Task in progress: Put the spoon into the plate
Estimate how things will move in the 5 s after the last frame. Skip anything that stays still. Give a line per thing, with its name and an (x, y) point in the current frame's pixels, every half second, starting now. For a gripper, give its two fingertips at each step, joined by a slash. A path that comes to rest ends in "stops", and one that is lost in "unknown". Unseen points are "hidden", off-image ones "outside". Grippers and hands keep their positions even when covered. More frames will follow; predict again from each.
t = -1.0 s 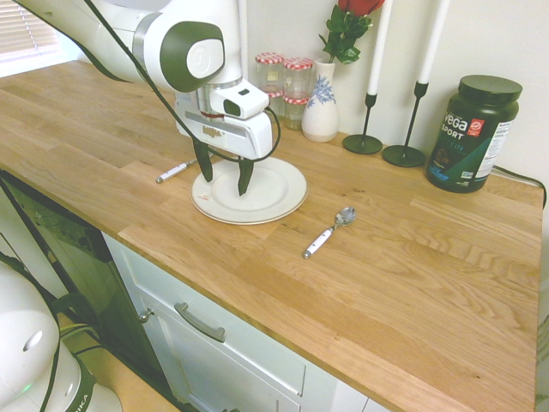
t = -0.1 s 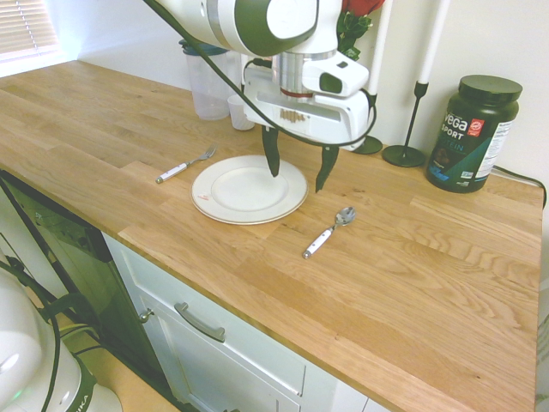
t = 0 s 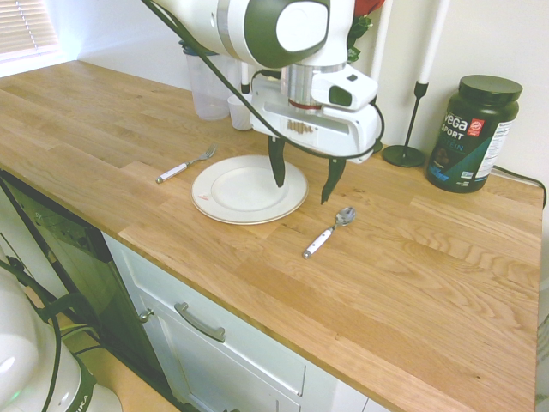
white-handled spoon: (330, 232) (330, 232) (330, 232) (330, 232) (331, 230) (332, 224) (318, 172) (267, 145) (239, 157) (234, 176) (239, 180)
robot gripper: (280, 187)/(322, 204) (293, 227)/(334, 248) (295, 233)/(333, 254) (303, 238)/(325, 250) (312, 238)/(324, 244) (316, 234)/(325, 238) (303, 183)/(311, 186) (254, 155)/(261, 158) (226, 167)/(233, 170) (220, 184)/(228, 188) (225, 188)/(233, 192)

